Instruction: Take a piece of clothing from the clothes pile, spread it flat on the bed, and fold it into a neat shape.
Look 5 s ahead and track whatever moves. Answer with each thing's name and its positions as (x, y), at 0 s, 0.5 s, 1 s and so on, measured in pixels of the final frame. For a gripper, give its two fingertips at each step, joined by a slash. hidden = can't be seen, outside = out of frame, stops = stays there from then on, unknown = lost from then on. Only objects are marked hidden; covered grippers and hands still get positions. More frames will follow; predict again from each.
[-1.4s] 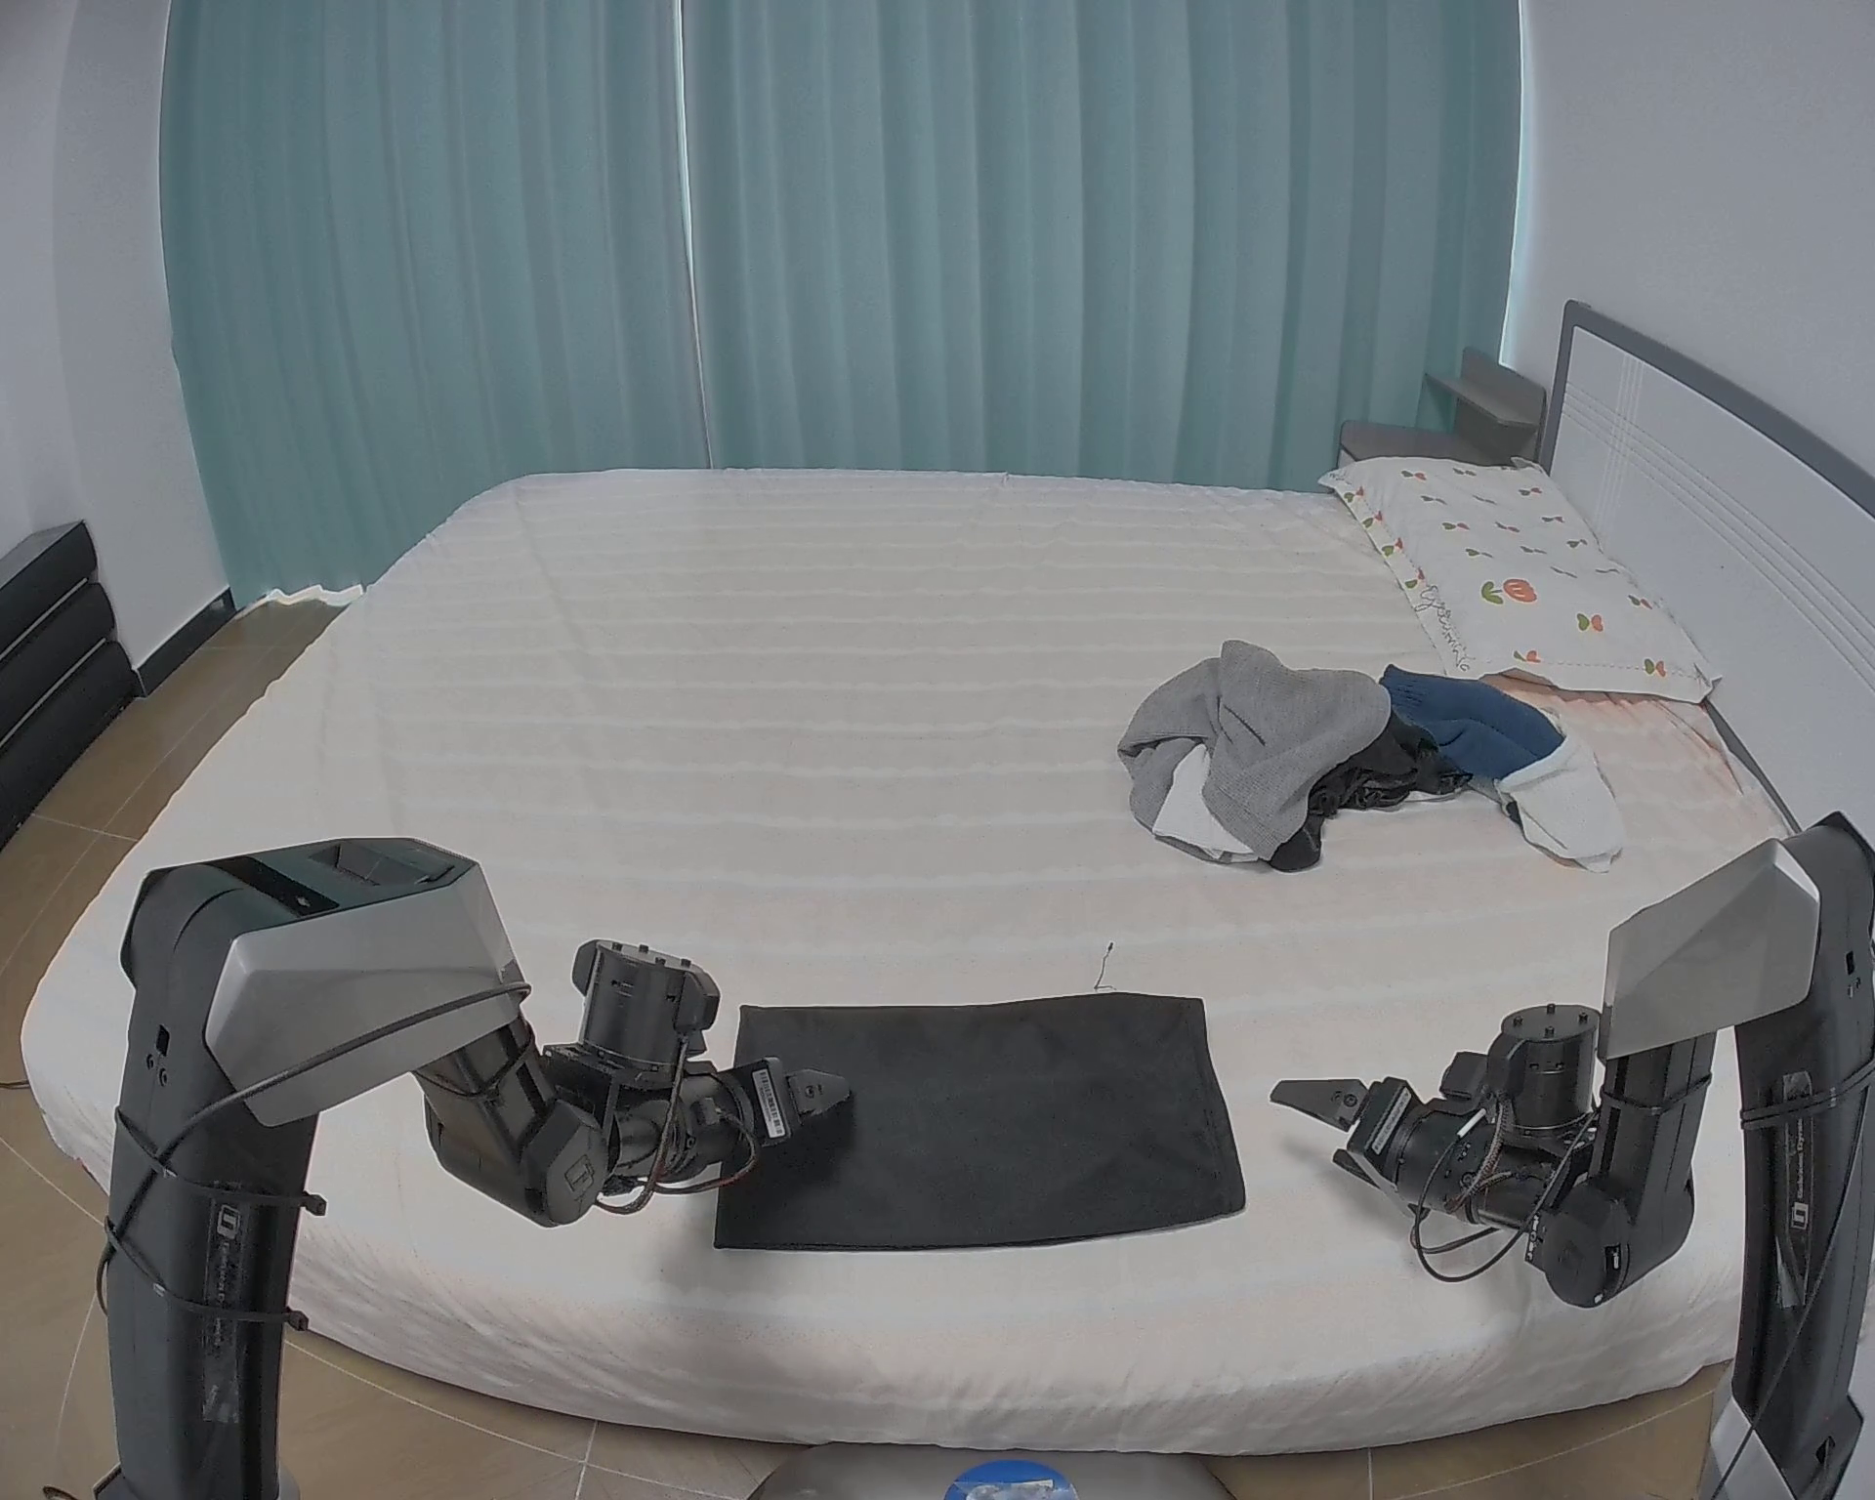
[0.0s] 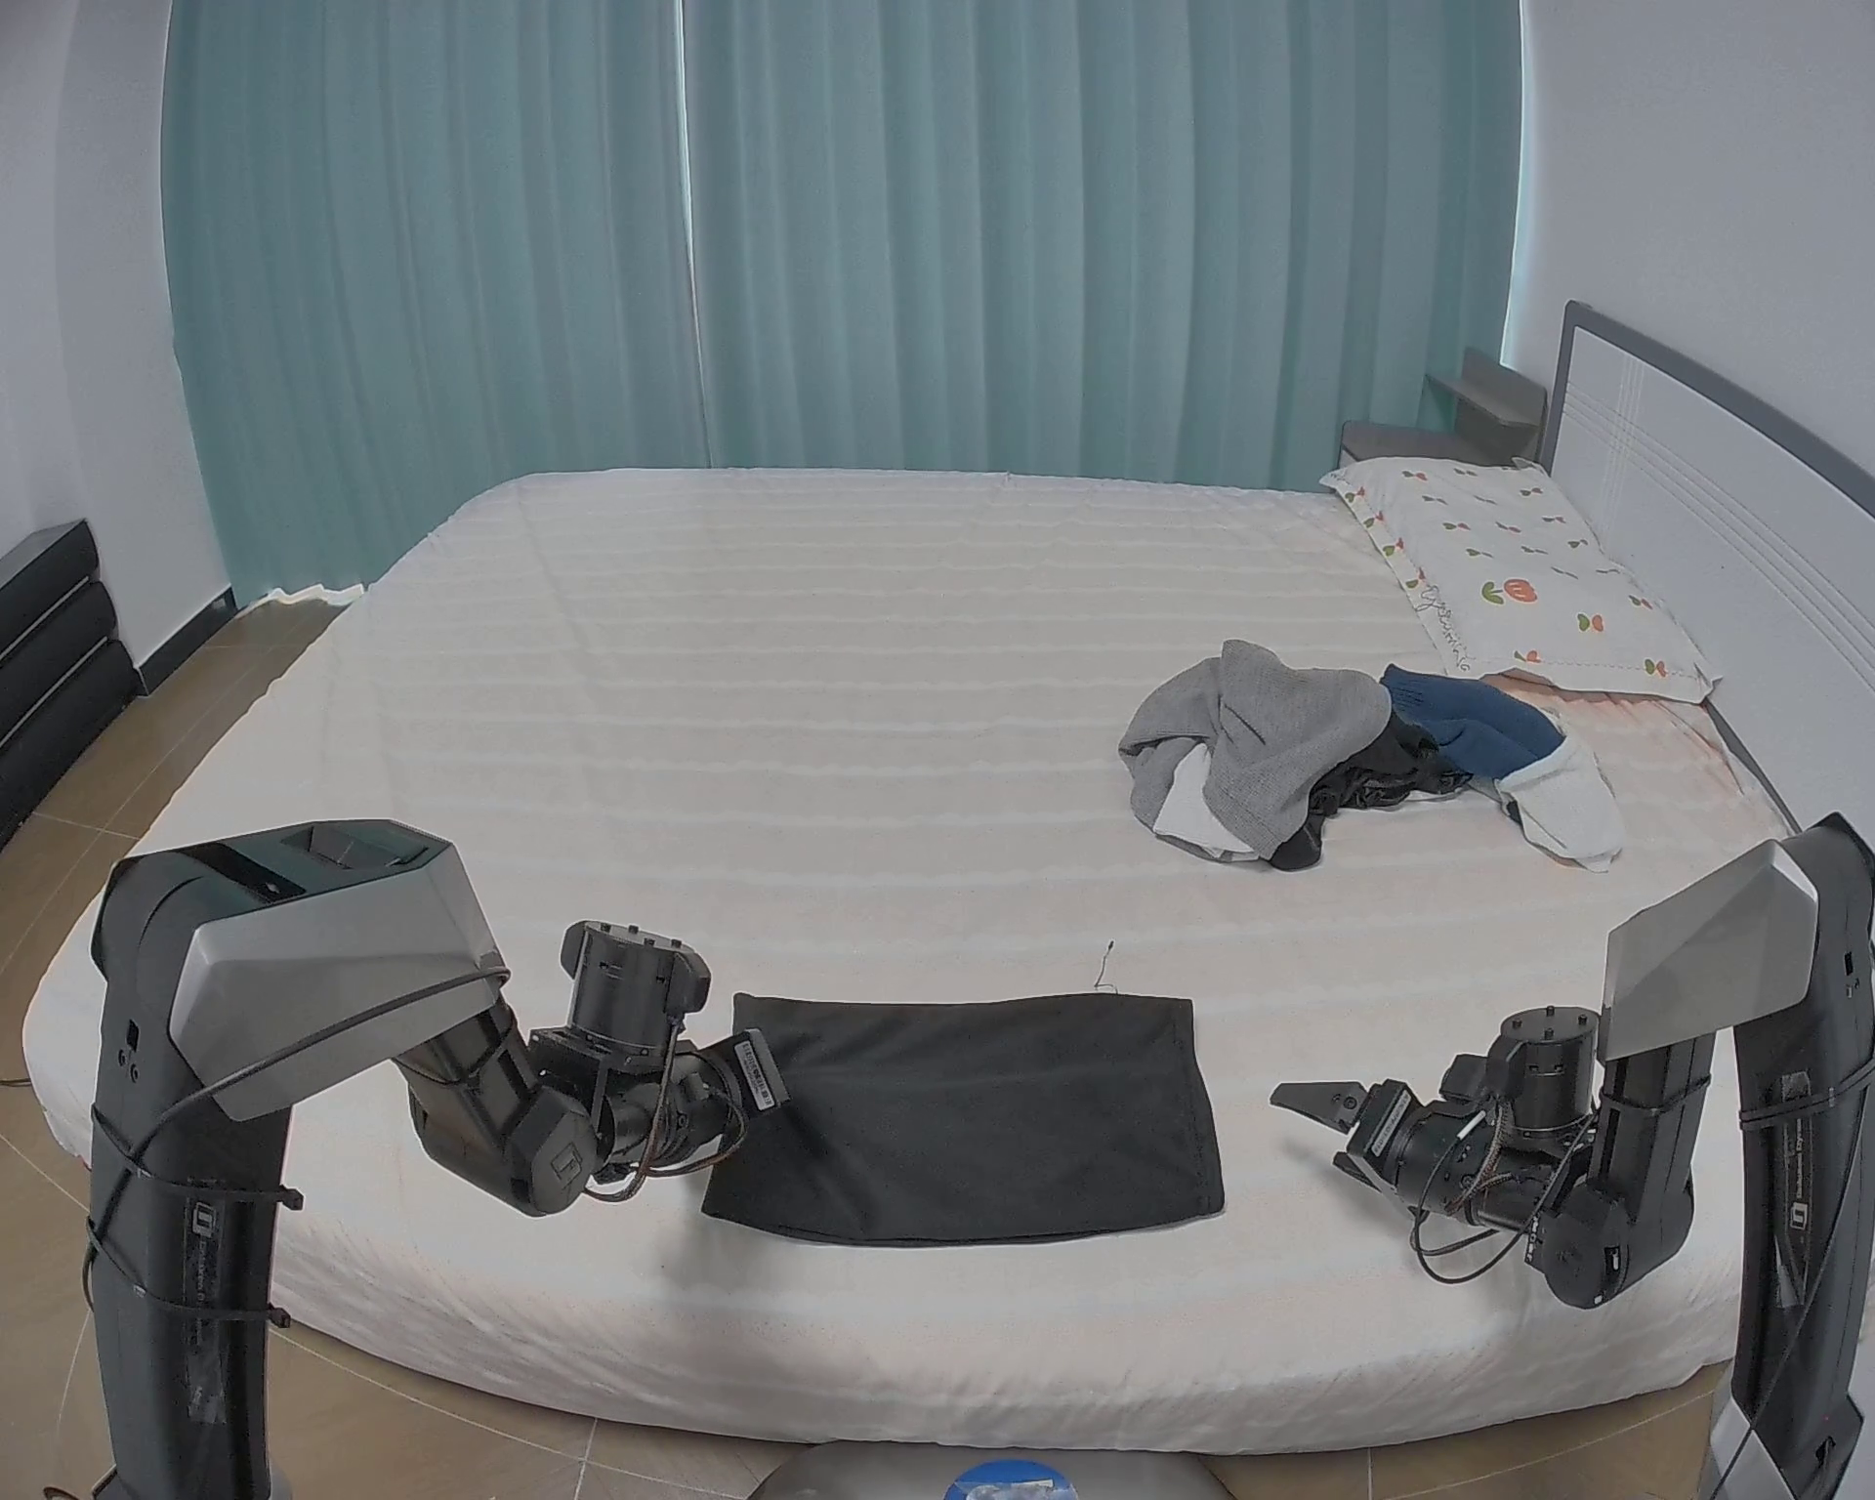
black folded garment: (967, 1119) (970, 1119) (966, 1125) (967, 1133) (970, 1144) (970, 1155) stops
robot's left gripper: (756, 1084)/(766, 1080) (745, 1083)/(754, 1079) (737, 1094)/(746, 1090) (737, 1102)/(746, 1098) (738, 1128)/(748, 1124) (725, 1133)/(764, 1119) (720, 1095)/(830, 1041) (748, 1045)/(754, 1042) (734, 1051)/(743, 1045) (657, 1048)/(751, 972) (567, 1002)/(665, 914)
robot's right gripper: (1283, 1080)/(1341, 1144) (1283, 1080)/(1342, 1144) (1283, 1080)/(1341, 1144) (1283, 1080)/(1341, 1144) (1283, 1080)/(1341, 1144) (1283, 1080)/(1341, 1144) (1283, 1081)/(1341, 1145) (1283, 1081)/(1341, 1145) (1283, 1081)/(1341, 1145) (1294, 1053)/(1352, 1117) (1396, 994)/(1470, 1043)

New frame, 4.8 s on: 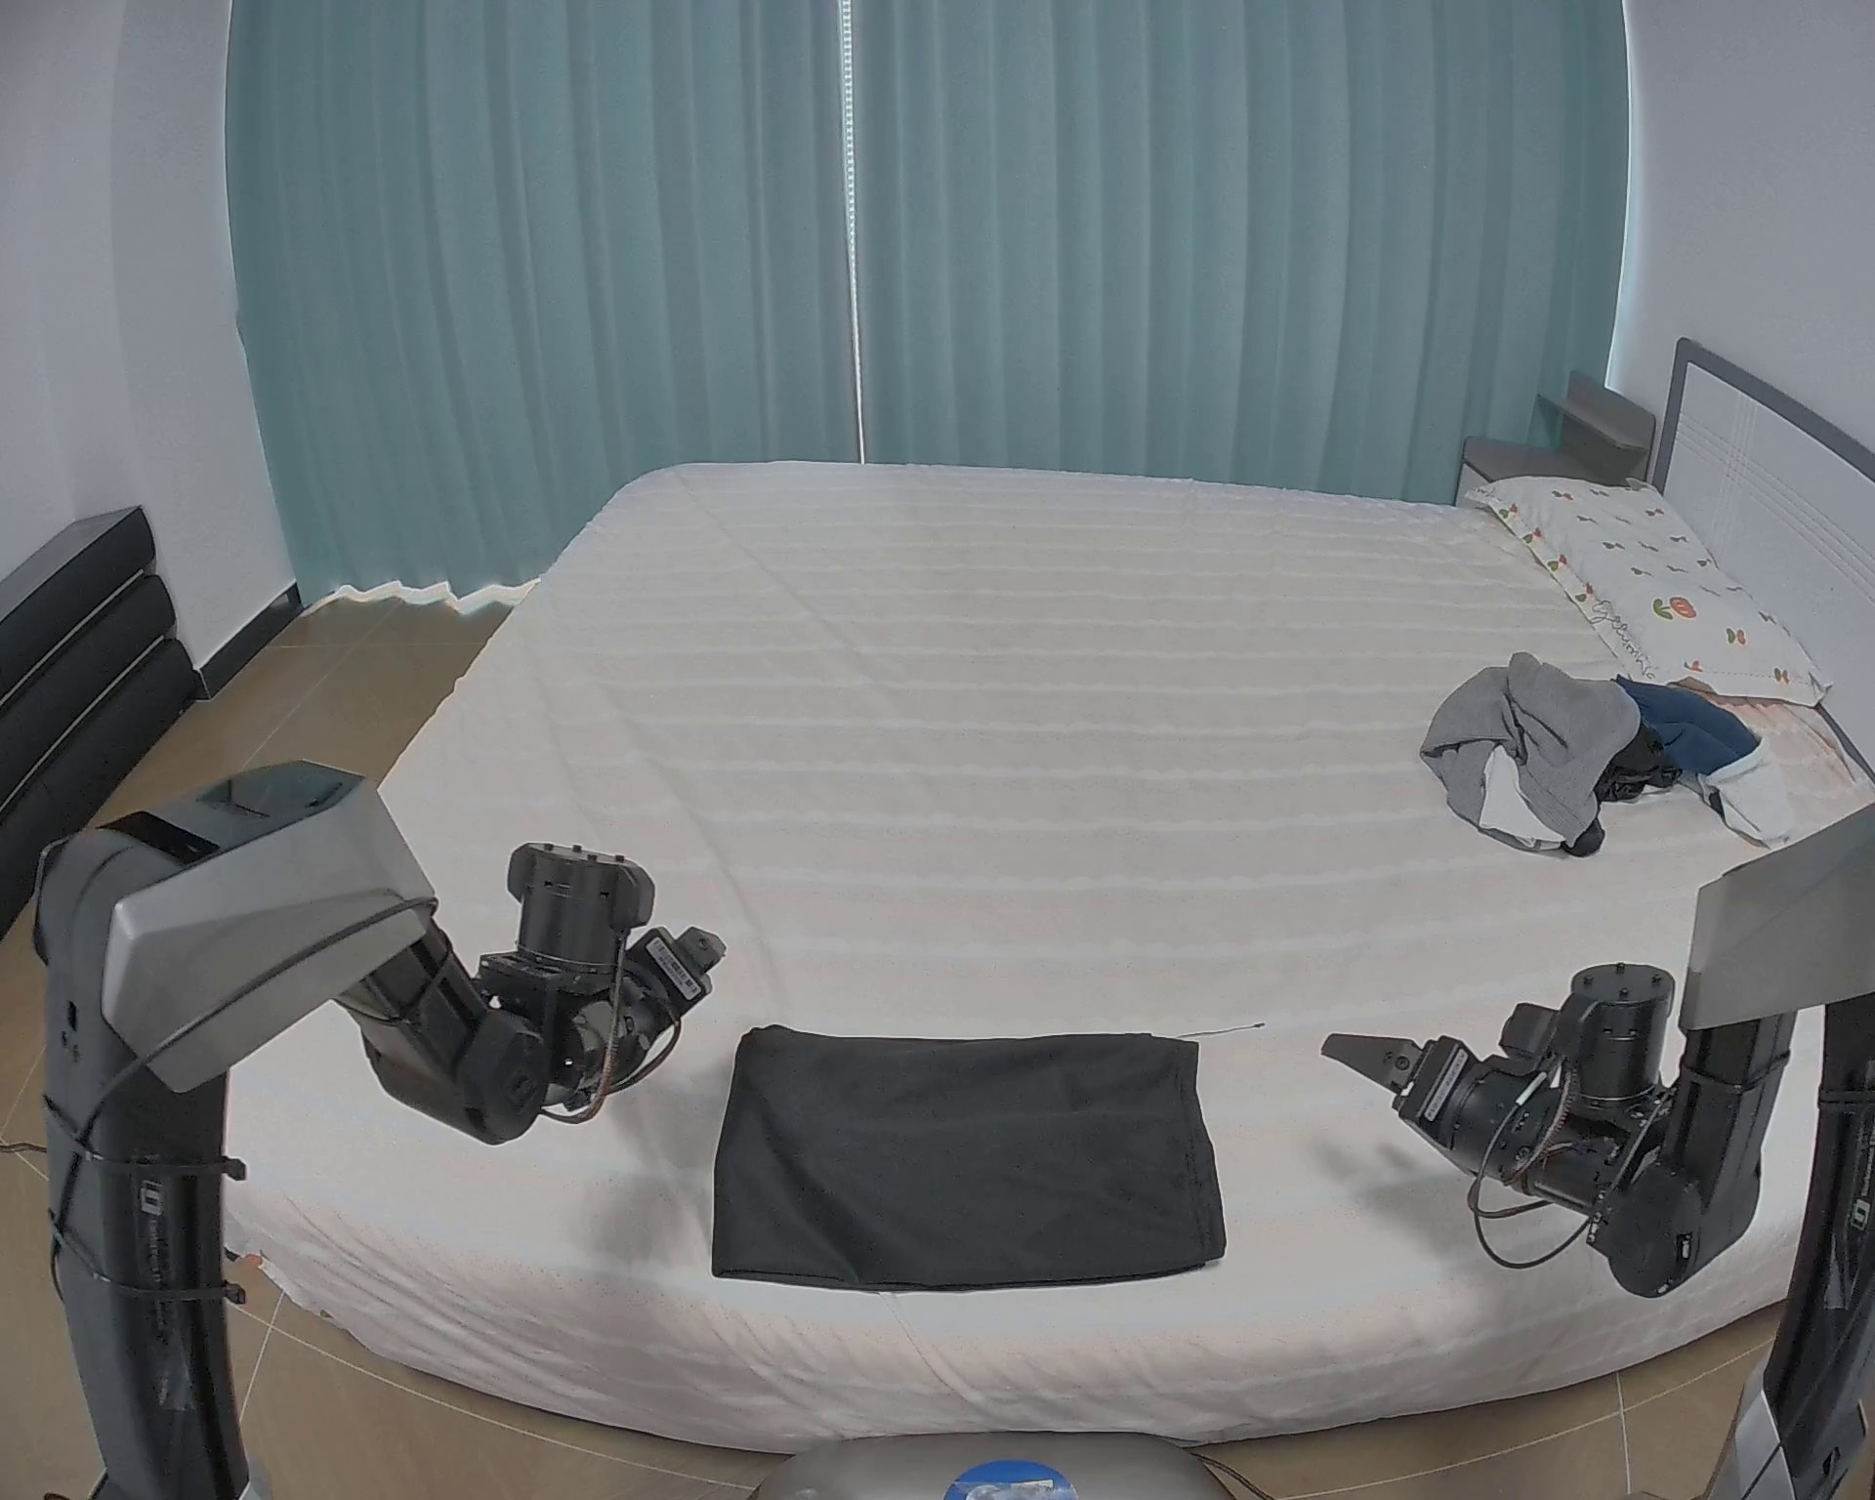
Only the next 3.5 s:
robot's left gripper: (618, 1032)/(712, 950) (449, 962)/(556, 869) (201, 968)/(301, 879) (7, 1102)/(80, 1047) outside/(30, 1181) (35, 1230)/(130, 1247) (86, 1248)/(214, 1314) (85, 1247)/(215, 1315)
robot's right gripper: (1337, 1029)/(1403, 1088) (1512, 934)/(1588, 973) (1655, 1074)/(1721, 1076) (1705, 1301)/(1778, 1250) (1746, 1307)/(1855, 1202) (1760, 1267)/(1859, 1179) stops

